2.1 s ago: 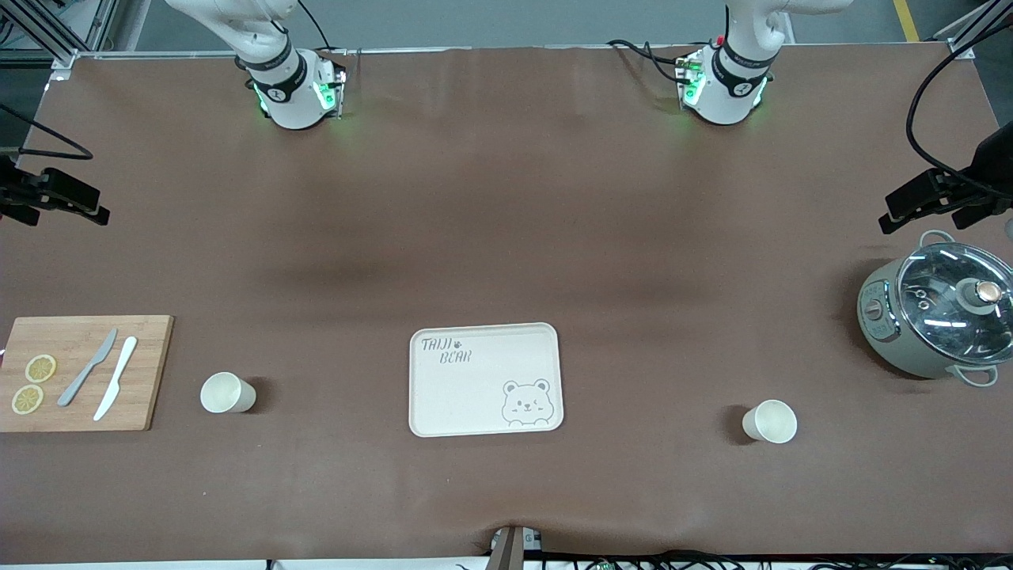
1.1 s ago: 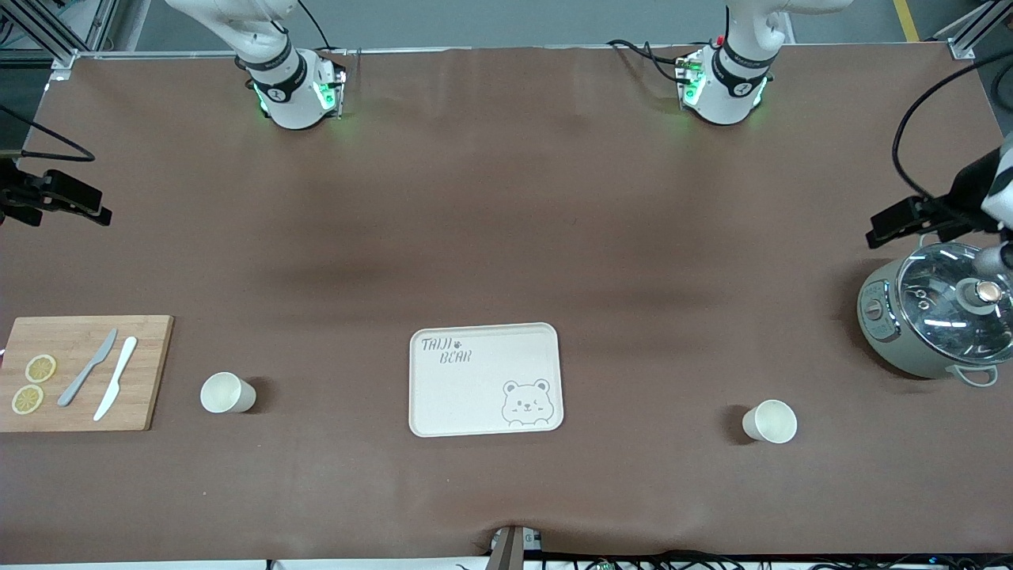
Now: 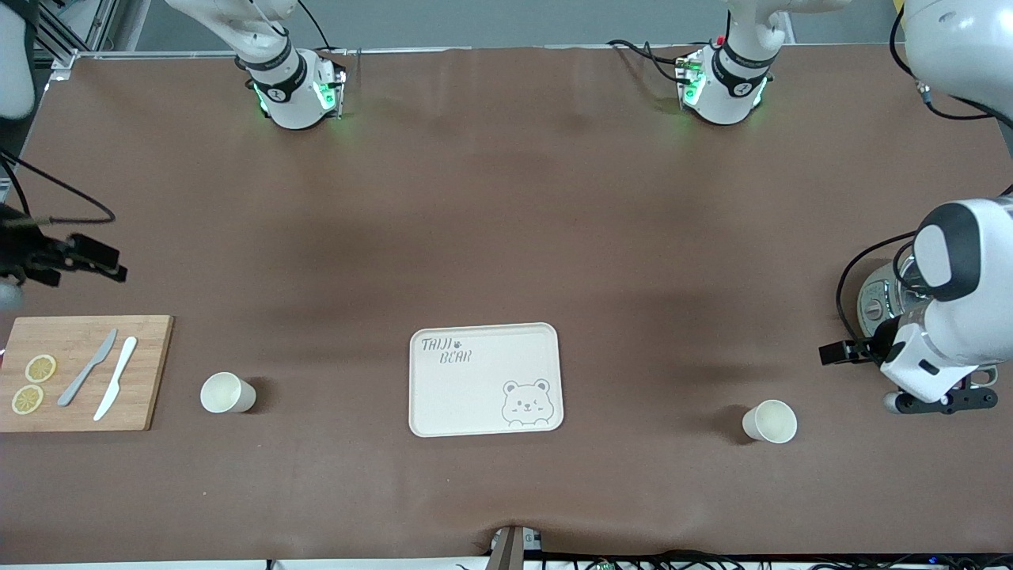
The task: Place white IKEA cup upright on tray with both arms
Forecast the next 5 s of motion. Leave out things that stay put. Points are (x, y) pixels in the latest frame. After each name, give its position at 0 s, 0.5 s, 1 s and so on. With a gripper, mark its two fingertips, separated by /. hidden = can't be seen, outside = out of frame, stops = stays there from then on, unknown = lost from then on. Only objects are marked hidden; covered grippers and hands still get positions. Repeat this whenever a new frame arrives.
white cup: (769, 421) (769, 421) (769, 421) (769, 421) (769, 421) (761, 425) (734, 425) (691, 414) (648, 404) (597, 389) (558, 368)
robot's left gripper: (825, 360)/(878, 355) (809, 397)/(859, 393) (788, 419)/(835, 414) (769, 426)/(813, 421) (775, 429)/(801, 425) (776, 428)/(777, 428) (766, 431)/(768, 430) (730, 418)/(732, 417) (663, 401)/(664, 400) (605, 381)/(606, 380) (564, 359)/(565, 358)
robot's right gripper: (62, 281)/(123, 277) (115, 350)/(167, 346) (147, 379)/(195, 377) (155, 391)/(202, 389) (161, 400)/(206, 399) (173, 403)/(216, 402) (183, 402)/(225, 401) (189, 402)/(223, 401) (205, 403)/(214, 403) (209, 404)/(211, 404) (216, 400)/(218, 400)

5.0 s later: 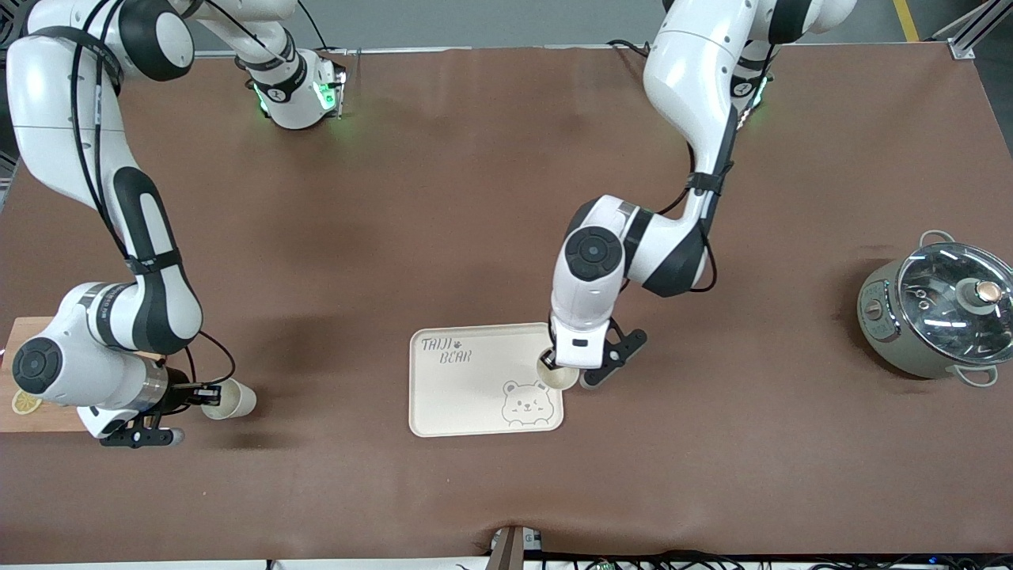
white cup: (228, 399) (276, 401) (350, 389) (405, 379) (440, 374) (450, 375) (461, 375) stops
white cup: (559, 369) (538, 355) stops
robot's left gripper: (566, 360)/(567, 359) (548, 347)/(550, 346) (539, 353)/(549, 345) (532, 368)/(566, 342) (586, 381)/(625, 351) (661, 369)/(708, 346) (739, 338)/(791, 326) (787, 318)/(842, 313) (843, 296)/(903, 293) (884, 266)/(952, 264) (897, 265)/(964, 263)
robot's right gripper: (216, 400)/(217, 400) (264, 397)/(265, 397) (339, 382)/(341, 382) (401, 369)/(403, 370) (440, 368)/(441, 369) (446, 369)/(448, 370) (447, 368)/(452, 371) (434, 360)/(462, 379) (425, 351)/(460, 375) (382, 291)/(428, 313) (250, 188)/(311, 204)

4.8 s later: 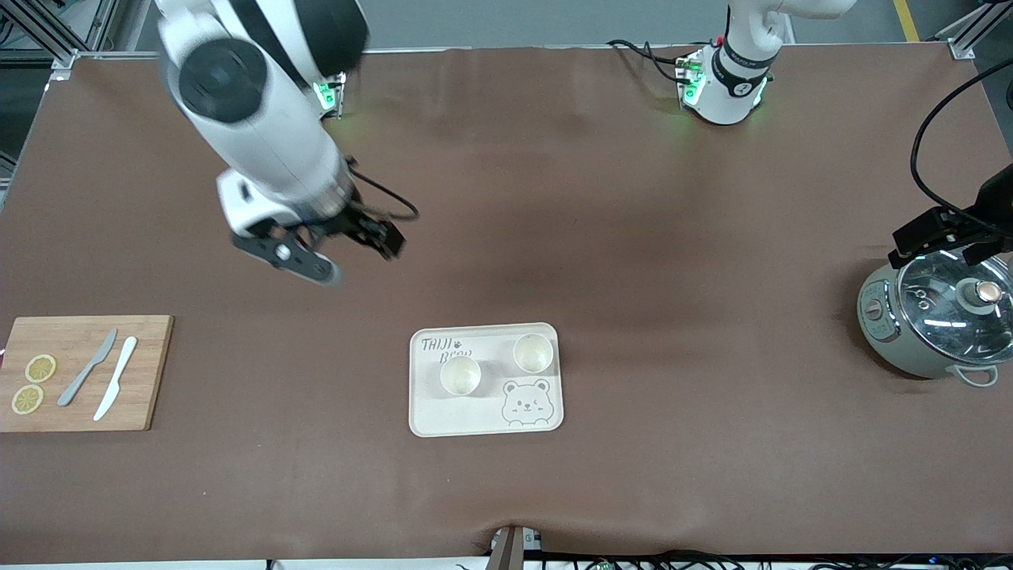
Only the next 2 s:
robot's right gripper: (335, 231)/(389, 252) (145, 173)/(208, 184) (31, 189)/(95, 195) stops

